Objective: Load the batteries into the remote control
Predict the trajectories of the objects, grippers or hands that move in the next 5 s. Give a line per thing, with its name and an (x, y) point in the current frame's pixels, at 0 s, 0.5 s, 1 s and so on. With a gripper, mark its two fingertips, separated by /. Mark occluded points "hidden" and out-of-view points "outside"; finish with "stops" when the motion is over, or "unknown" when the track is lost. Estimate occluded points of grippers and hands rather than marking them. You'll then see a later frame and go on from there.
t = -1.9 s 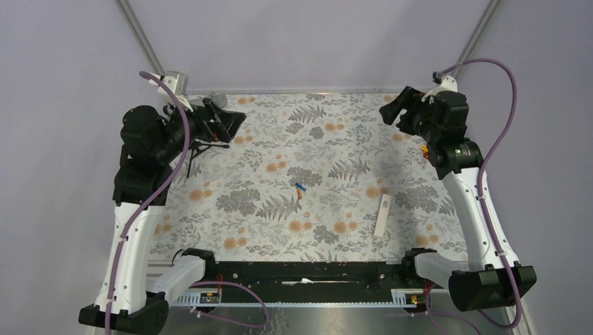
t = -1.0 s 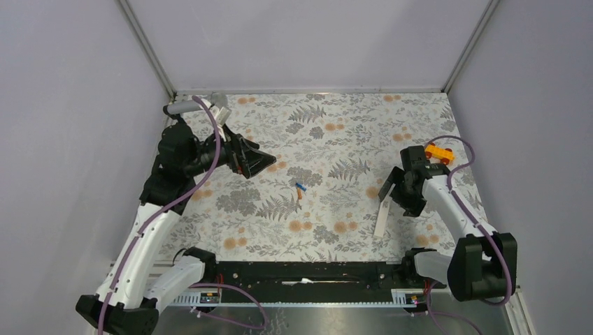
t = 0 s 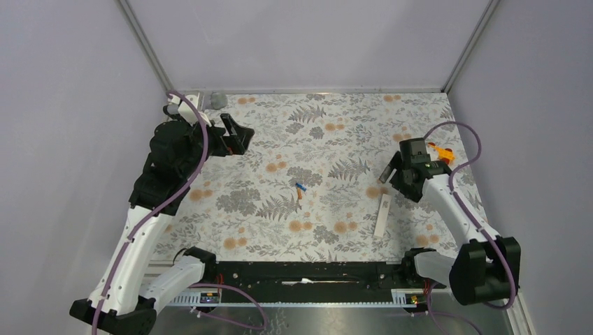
white remote control: (383, 215) (380, 214) (358, 201) (343, 194) (342, 197) (324, 196) (306, 217) (300, 203) stops
white battery cover: (383, 215) (380, 214) (358, 201) (343, 194) (342, 197) (324, 196) (306, 217) (300, 203) stops
robot's left gripper: (225, 128)/(252, 129) (213, 133)/(241, 129) (222, 140)/(249, 138) (233, 160)/(257, 154) (247, 173)/(267, 165) (254, 185)/(273, 175) (226, 188)/(243, 171) (225, 192)/(242, 174) (237, 190)/(253, 173) (259, 195)/(273, 180) (269, 195)/(281, 181)
robot's right gripper: (384, 182)/(405, 195) (375, 211)/(389, 219) (353, 199)/(361, 201) (334, 191)/(350, 191) (338, 202)/(347, 200) (321, 199)/(327, 195) (303, 224)/(308, 217) (303, 214)/(307, 207) (301, 215)/(313, 198) (322, 214)/(345, 216) (313, 205)/(329, 212)

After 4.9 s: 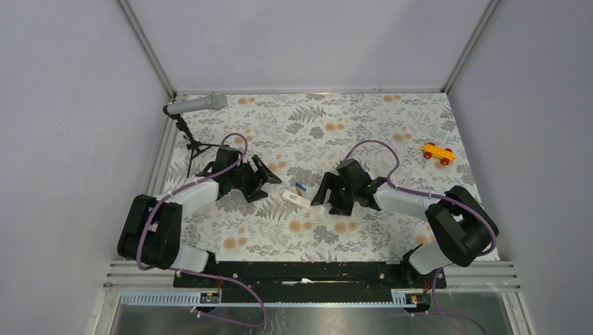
white remote control: (302, 202) (301, 201) (298, 201) (295, 202) (293, 202) (292, 203) (287, 196) (278, 184) (283, 169) (288, 154) (286, 147)
white battery cover: (302, 201) (301, 200) (298, 200) (295, 201) (293, 201) (292, 202) (287, 195) (278, 183) (283, 168) (288, 153) (286, 147)
robot's left gripper: (268, 194)/(280, 181) (271, 197)/(284, 184) (272, 198)/(285, 185) (251, 187)/(264, 172) (240, 189)/(253, 173) (243, 191)/(256, 174) (246, 193)/(257, 174) (255, 172)/(262, 157) (255, 166)/(261, 146) (277, 147)/(271, 139) (282, 146)/(273, 144)
robot's right gripper: (312, 204)/(329, 211) (315, 208)/(325, 213) (316, 206)/(319, 207) (303, 189)/(321, 186) (304, 210)/(315, 200) (300, 216)/(307, 206) (302, 212)/(307, 205) (289, 199)/(294, 194) (294, 194)/(299, 187) (295, 174)/(302, 171) (290, 164)/(296, 163)

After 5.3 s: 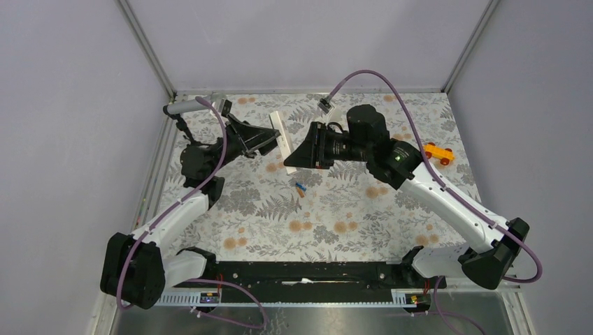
white remote control: (284, 143) (284, 162) (287, 166) (283, 167) (280, 167) (277, 163) (273, 158) (268, 141) stops
white battery cover: (284, 142) (284, 161) (287, 165) (283, 166) (280, 166) (277, 163) (273, 157) (268, 140) stops
robot's left gripper: (285, 134)/(278, 129) (278, 145)/(284, 159) (279, 147)/(276, 162) (277, 156)/(271, 174) (275, 156)/(271, 172) (274, 160)/(272, 168) (266, 151)/(266, 159) (257, 135)/(258, 143) stops
robot's right gripper: (285, 162)/(290, 162) (298, 184)/(302, 179) (306, 185)/(307, 177) (300, 183)/(301, 174) (298, 184)/(298, 175) (296, 184)/(297, 176) (293, 182)/(303, 164) (291, 141)/(292, 149) (279, 137)/(276, 146) stops

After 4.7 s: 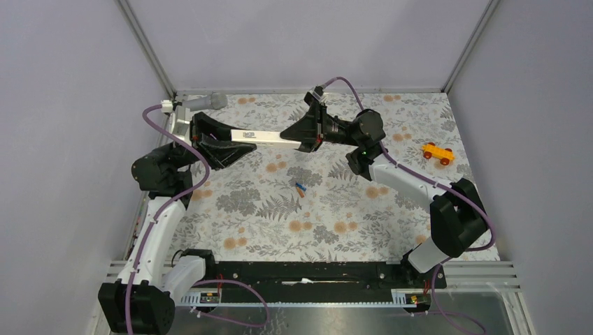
white remote control: (266, 139) (266, 141) (265, 141) (263, 140) (263, 144) (263, 153) (263, 162) (266, 165) (271, 170) (278, 179) (277, 180)
white battery cover: (266, 138) (266, 140) (265, 140) (264, 140) (268, 141) (276, 141) (284, 142) (306, 166) (322, 183) stops
robot's left gripper: (254, 133)/(255, 143) (253, 135)/(255, 144) (253, 135)/(254, 144) (251, 133)/(253, 141) (252, 135)/(254, 143) (255, 142)/(258, 149) (257, 155)/(260, 161) (260, 160)/(263, 165) (263, 161)/(266, 166) (272, 170)/(273, 176) (273, 173)/(273, 179)
robot's right gripper: (279, 136)/(277, 140) (280, 137)/(278, 142) (282, 138)/(279, 145) (285, 140)/(285, 145) (286, 143)/(287, 147) (287, 147)/(287, 148) (307, 145)/(307, 145) (338, 171)/(338, 171) (330, 168)/(346, 172) (289, 175)/(294, 161) (283, 203)/(282, 186)

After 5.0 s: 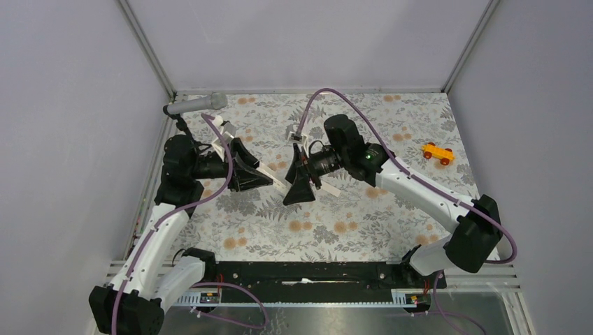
white remote control: (277, 180) (278, 173) (282, 168) (277, 172) (271, 172) (256, 174) (249, 175) (248, 173) (248, 171) (251, 171) (265, 167)
blue battery: hidden hidden hidden (301, 187) (301, 187) hidden (301, 187) (301, 187) (301, 187) (300, 186) (300, 155)
robot's left gripper: (273, 172)/(273, 179) (271, 154)/(275, 173) (253, 153)/(264, 146) (264, 158)/(271, 151) (265, 155)/(268, 152) (240, 160)/(244, 158) (245, 162)/(249, 161) (244, 158)/(248, 157) (243, 156)/(247, 156) (246, 156)/(250, 156) (262, 152)/(264, 152)
robot's right gripper: (283, 202)/(282, 186) (279, 186)/(281, 180) (279, 175)/(285, 170) (272, 176)/(278, 170) (264, 183)/(282, 169) (295, 187)/(301, 185) (297, 182)/(302, 179) (298, 186)/(303, 183) (298, 187)/(303, 184) (300, 183)/(301, 183) (299, 149)/(300, 148)

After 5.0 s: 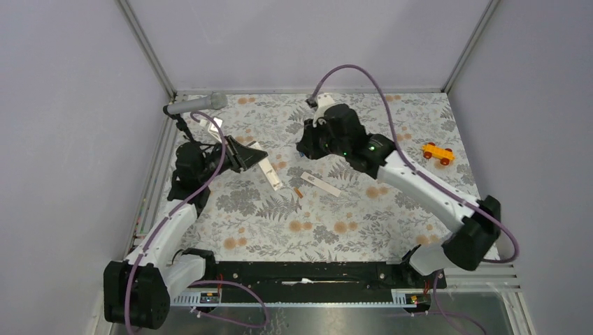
white remote control: (266, 167) (286, 162) (286, 154) (286, 150) (286, 148) (285, 139) (283, 136) (281, 133) stops
blue battery: (300, 153) (291, 155) (292, 163) (293, 163) hidden (295, 152) (293, 147) (291, 144) stops
robot's left gripper: (264, 152)/(266, 152) (283, 147)/(284, 146) (284, 138)/(284, 137) (284, 136)/(285, 134) (284, 134)/(284, 133) (280, 126)/(280, 124) (277, 123)/(277, 121) (274, 119)/(273, 117) stops
robot's right gripper: (298, 147)/(300, 146) (289, 153)/(290, 152) (289, 159)/(290, 158) (290, 159)/(292, 157) (283, 155)/(297, 146) (286, 146)/(307, 151) (276, 138)/(291, 151) (287, 129)/(298, 143) (289, 129)/(295, 139) stops

